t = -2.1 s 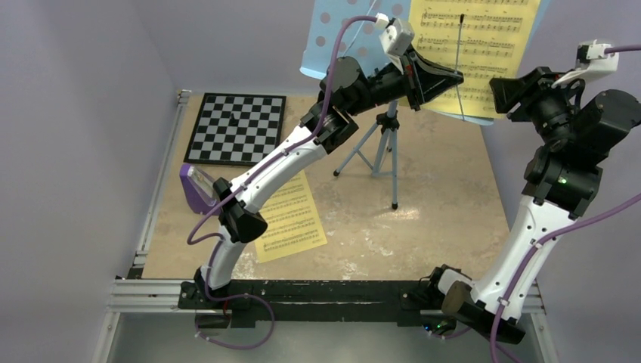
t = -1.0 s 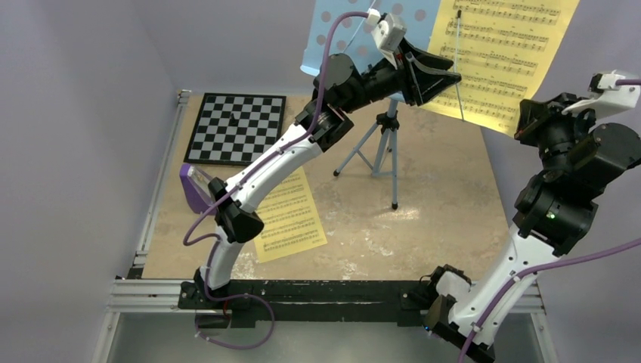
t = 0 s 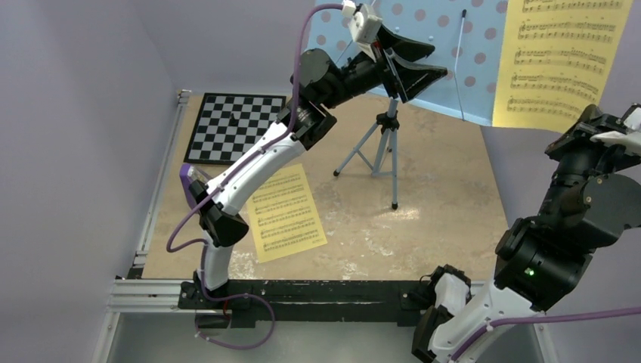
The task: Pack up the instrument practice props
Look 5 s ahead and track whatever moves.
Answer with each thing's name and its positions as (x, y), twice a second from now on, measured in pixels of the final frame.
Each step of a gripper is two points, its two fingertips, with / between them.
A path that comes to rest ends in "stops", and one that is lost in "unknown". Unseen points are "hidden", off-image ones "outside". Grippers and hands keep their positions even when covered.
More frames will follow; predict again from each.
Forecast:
yellow sheet of music: (560, 62) (465, 39) (383, 103) (320, 220) (306, 272) (301, 261) (290, 244) (305, 238) (311, 247) (322, 244) (326, 237)
light blue music stand: (421, 72) (421, 72) (421, 72) (421, 72) (421, 72) (421, 72) (396, 61) (423, 72) (439, 74) (511, 81) (518, 81)
robot's left gripper: (433, 47)/(446, 67) (404, 17)/(420, 42) (224, 46)/(257, 68) (151, 66)/(186, 71) (145, 68)/(180, 72) (159, 82)/(191, 87) (164, 92)/(195, 98) (204, 112)/(227, 120) (257, 185)/(269, 209) (282, 239)/(277, 271) (286, 208)/(290, 229)
robot's right gripper: (597, 105)/(598, 105) (546, 76)/(547, 76) (478, 48)/(478, 48) (352, 148)/(352, 148) (326, 217)/(326, 217) (317, 214)/(317, 214) (312, 205)/(312, 206) (340, 209)/(341, 210) (349, 224)/(350, 224) (353, 221)/(353, 221) (354, 221)/(354, 221)

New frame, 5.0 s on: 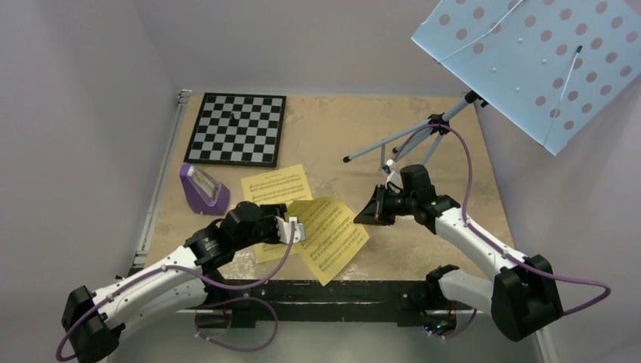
yellow sheet of music: (327, 237) (308, 228) (290, 211) (280, 201) (282, 214) (284, 218) (284, 214) stops
robot's left gripper: (286, 207)/(289, 224) (286, 190)/(286, 190) (284, 172)/(284, 172) (280, 166)/(279, 167) (284, 176)/(284, 176) (281, 177)/(281, 177) (282, 174)/(282, 174) (282, 167)/(280, 175) (291, 141)/(293, 162) outside/(345, 34) (371, 81)/(382, 96)
robot's right gripper: (354, 222)/(354, 222) (349, 218)/(360, 221) (356, 224)/(373, 220) (370, 221)/(391, 215) (371, 217)/(392, 211) (371, 216)/(393, 211) (372, 216)/(394, 210) (372, 215)/(393, 210) (375, 215)/(397, 207) (386, 219)/(410, 207) (400, 228)/(424, 211)

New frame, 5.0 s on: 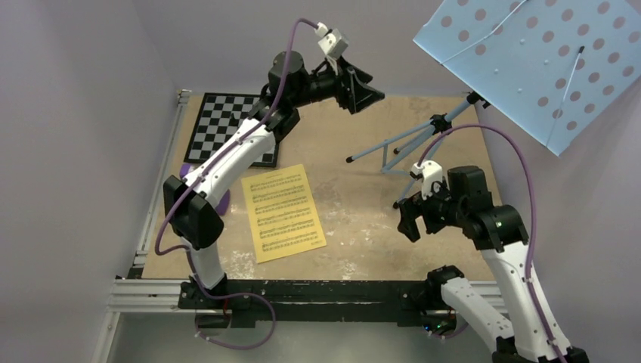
light blue music stand: (520, 81) (520, 81) (520, 81) (514, 80) (492, 77) (457, 75) (453, 75) (434, 70) (414, 65) stops
robot's left gripper: (372, 77)/(384, 93) (395, 116)/(397, 132) (407, 127)/(408, 139) (411, 134)/(411, 135) (394, 134)/(394, 135) (380, 134)/(380, 135) (374, 125)/(374, 126) (367, 116)/(367, 117) (362, 111)/(363, 112) (347, 127)/(352, 146) (345, 98)/(354, 112)
robot's right gripper: (399, 227)/(423, 211) (412, 223)/(439, 208) (417, 223)/(446, 210) (420, 216)/(450, 204) (427, 202)/(458, 187) (429, 204)/(459, 189) (418, 223)/(443, 201) (415, 220)/(440, 198) (414, 212)/(439, 190) (413, 207)/(438, 186) (415, 188)/(443, 166)

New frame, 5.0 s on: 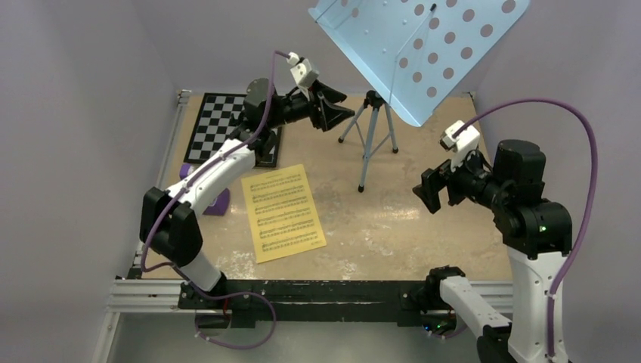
robot's left gripper: (346, 97)/(354, 111) (358, 105)/(365, 112) (368, 99)/(373, 103) (370, 100)/(370, 100) (364, 114)/(374, 110) (346, 126)/(358, 145) (352, 94)/(352, 117) (368, 83)/(365, 103) (370, 93)/(366, 108) stops
robot's right gripper: (415, 187)/(443, 166) (412, 187)/(440, 166) (412, 198)/(440, 178) (413, 201)/(440, 182) (412, 200)/(438, 181) (411, 197)/(438, 179) (402, 187)/(425, 163) (416, 153)/(446, 143) (425, 102)/(447, 99) (428, 92)/(429, 92) (429, 90)/(430, 90)

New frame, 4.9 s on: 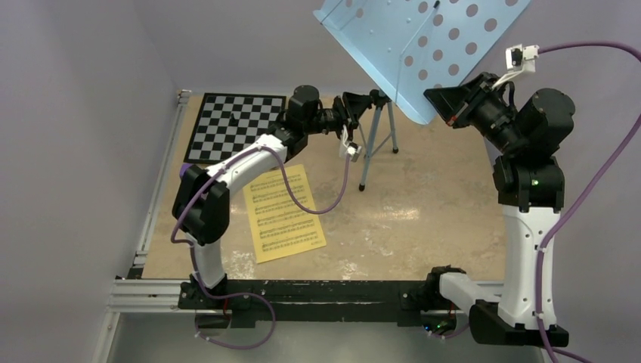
robot's left gripper: (371, 99)/(368, 107) (376, 99)/(373, 104) (373, 97)/(373, 102) (366, 105)/(368, 107) (360, 120)/(374, 126) (340, 127)/(353, 147) (361, 119)/(372, 140) (371, 118)/(382, 139) (381, 130)/(387, 153) (388, 136)/(395, 151) (365, 129)/(377, 152)
robot's right gripper: (429, 90)/(429, 90) (427, 90)/(428, 90) (428, 89)/(429, 89) (426, 92)/(427, 92) (428, 97)/(429, 96) (429, 100)/(430, 99) (430, 104)/(431, 104) stops

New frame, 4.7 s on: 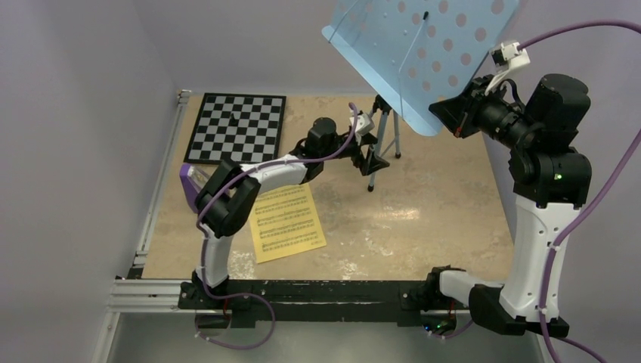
light blue music stand: (417, 67) (416, 68) (414, 68) (412, 68) (408, 69) (402, 71) (397, 74) (399, 101) (402, 125) (399, 140) (400, 152)
robot's left gripper: (379, 141)/(389, 163) (366, 116)/(378, 141) (381, 106)/(391, 130) (384, 108)/(390, 127) (384, 122)/(389, 135) (375, 140)/(383, 147) (367, 139)/(379, 142) (358, 162)/(373, 164) (366, 180)/(381, 181) (369, 184)/(384, 183) (379, 192)/(393, 192)
robot's right gripper: (432, 105)/(433, 105) (432, 106)/(433, 105) (431, 107)/(432, 106) (430, 106)/(431, 106) (433, 99)/(433, 99) (437, 94)/(438, 94) (436, 84)/(437, 84) (431, 103)/(431, 104) (432, 123)/(432, 124) (435, 132)/(437, 134) (440, 149)/(455, 161)

